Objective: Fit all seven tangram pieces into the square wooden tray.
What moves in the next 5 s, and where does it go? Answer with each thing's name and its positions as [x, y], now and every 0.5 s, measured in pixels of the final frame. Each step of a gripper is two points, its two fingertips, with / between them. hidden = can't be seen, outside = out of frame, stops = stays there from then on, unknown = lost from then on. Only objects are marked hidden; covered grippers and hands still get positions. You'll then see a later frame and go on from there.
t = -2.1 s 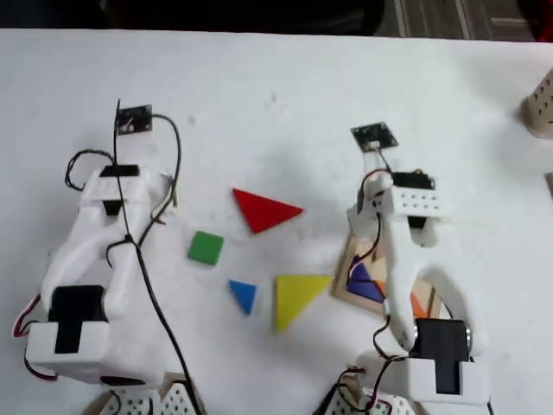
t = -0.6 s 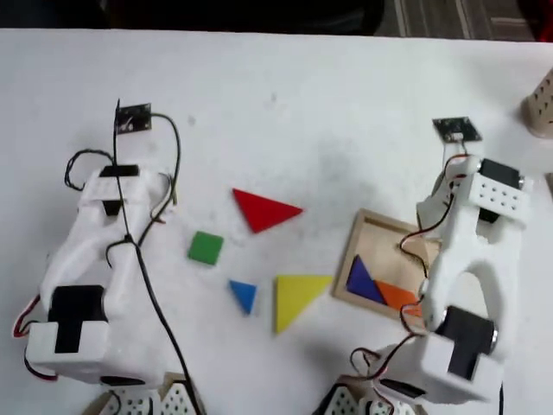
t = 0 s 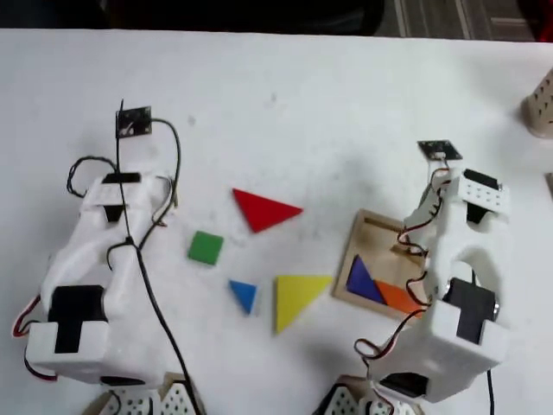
small tan triangle: [407, 248] [391, 254] [384, 260] [385, 265] [386, 270] [388, 274] [390, 278] hidden hidden hidden hidden
left gripper: [156, 227]/[148, 227] [156, 227]/[148, 227] [156, 227]/[148, 227] [156, 227]/[148, 227] [156, 227]/[148, 227] [156, 227]/[148, 227] [156, 227]/[148, 227] [156, 227]/[147, 227] [180, 243]/[160, 238] [209, 270]/[182, 260] [230, 296]/[204, 282]
right gripper: [410, 244]/[418, 244] [394, 248]/[402, 246] [386, 252]/[395, 250] [383, 256]/[392, 254] [380, 261]/[389, 259] [379, 267]/[388, 264] [379, 274]/[388, 271] [381, 280]/[390, 278] [382, 286]/[390, 285] stops

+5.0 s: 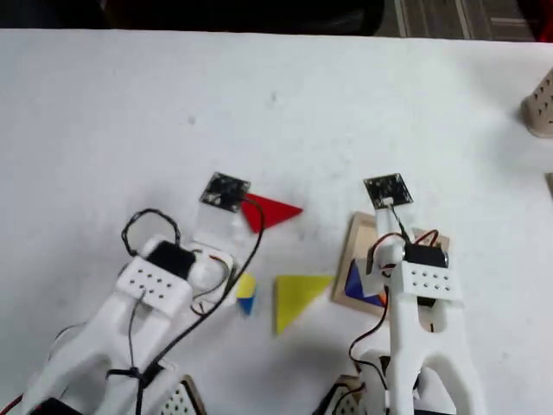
small blue triangle: [244, 295] [244, 295] [244, 295] [242, 294] [238, 293] [188, 328] [176, 337] [176, 337] [176, 337] hidden hidden
left gripper: [230, 296]/[204, 282] [239, 295]/[212, 282] [249, 294]/[220, 281] [253, 293]/[225, 280] [249, 290]/[227, 277] [259, 259]/[239, 241] [206, 262]/[182, 248] [136, 276]/[108, 266] [16, 290]/[0, 292] outside outside
right gripper: [381, 290]/[390, 289] [381, 290]/[390, 289] [381, 290]/[390, 289] [381, 290]/[390, 289] [381, 290]/[390, 289] [381, 290]/[390, 289] [370, 292]/[378, 290] [355, 294]/[364, 290] [252, 329]/[257, 321] [196, 348]/[199, 339] [200, 316]/[205, 308]

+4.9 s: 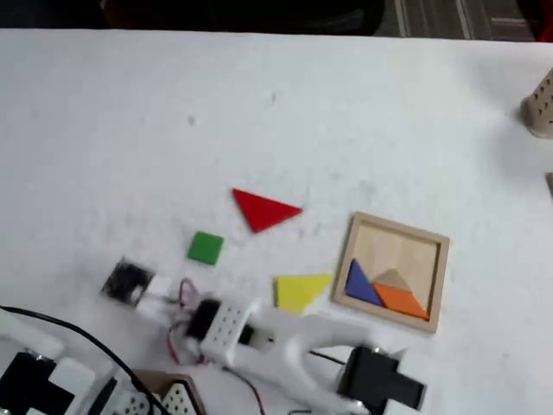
left gripper: outside outside [132, 274]/[97, 272] [189, 286]/[154, 280] [206, 291]/[177, 284] [206, 291]/[180, 283] [208, 290]/[179, 283] [209, 289]/[177, 284] [206, 283]/[176, 278] [204, 282]/[176, 278] [203, 286]/[178, 280]
right gripper: [190, 321]/[194, 312] [241, 297]/[247, 290] [291, 273]/[299, 268] stops

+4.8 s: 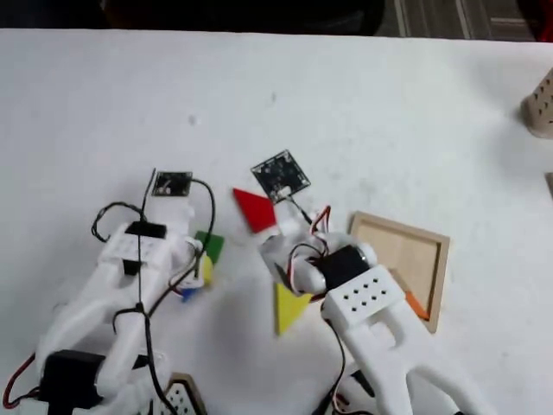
small blue triangle: [191, 283] [189, 282] hidden hidden hidden hidden [372, 246] hidden hidden hidden [380, 237]
left gripper: [204, 284]/[177, 279] [201, 288]/[180, 281] [198, 277]/[176, 271] [267, 267]/[248, 258] [335, 257]/[319, 245] [378, 250]/[362, 234] [383, 246]/[360, 227] [305, 248]/[284, 235] [227, 250]/[207, 243] [149, 252]/[130, 251] [149, 252]/[130, 251]
right gripper: [292, 274]/[300, 269] [292, 274]/[300, 269] [308, 269]/[315, 265] [381, 293]/[388, 293] [455, 318]/[462, 322] [499, 333]/[505, 339] [498, 332]/[504, 338] [455, 310]/[462, 314] [413, 288]/[421, 289] [371, 266]/[379, 265] [369, 243]/[377, 240]

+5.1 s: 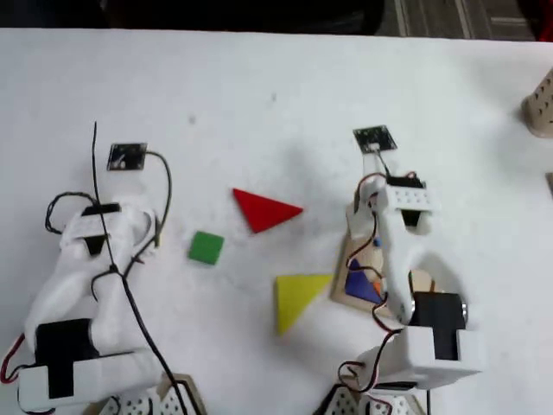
right gripper: [368, 238]/[377, 235] [394, 231]/[403, 230] [397, 245]/[405, 245] [402, 239]/[411, 239] [414, 245]/[423, 245] [437, 268]/[445, 270] [455, 290]/[463, 294] [481, 307]/[489, 313] [493, 309]/[500, 315] [444, 284]/[453, 286] [385, 245]/[394, 244]

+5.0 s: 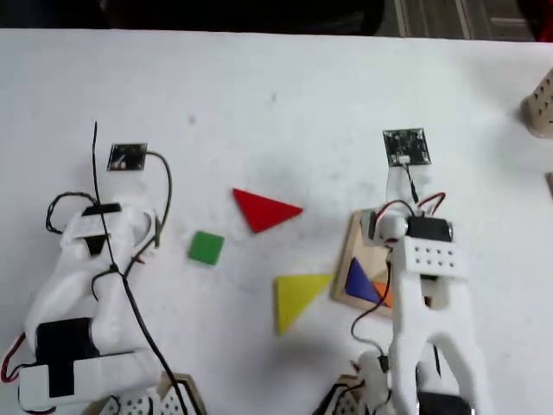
small blue triangle: hidden [378, 231] hidden hidden hidden [363, 237] stops
small tan triangle: [391, 278] [391, 278] [391, 278] hidden hidden [386, 272] stops
square wooden tray: [392, 270] [392, 270] [392, 270] [392, 269] [389, 266] [386, 263] stops
orange parallelogram: [400, 299] [400, 299] [400, 299] [400, 299] [399, 296] [398, 293] stops
right gripper: [385, 245]/[394, 244] [374, 231]/[391, 229] [367, 240]/[385, 236] [367, 253]/[382, 248] [372, 250]/[385, 246] [377, 248]/[388, 245] [379, 236]/[390, 234] [362, 229]/[372, 225] [369, 230]/[379, 226] [383, 232]/[393, 229] [394, 234]/[404, 232]

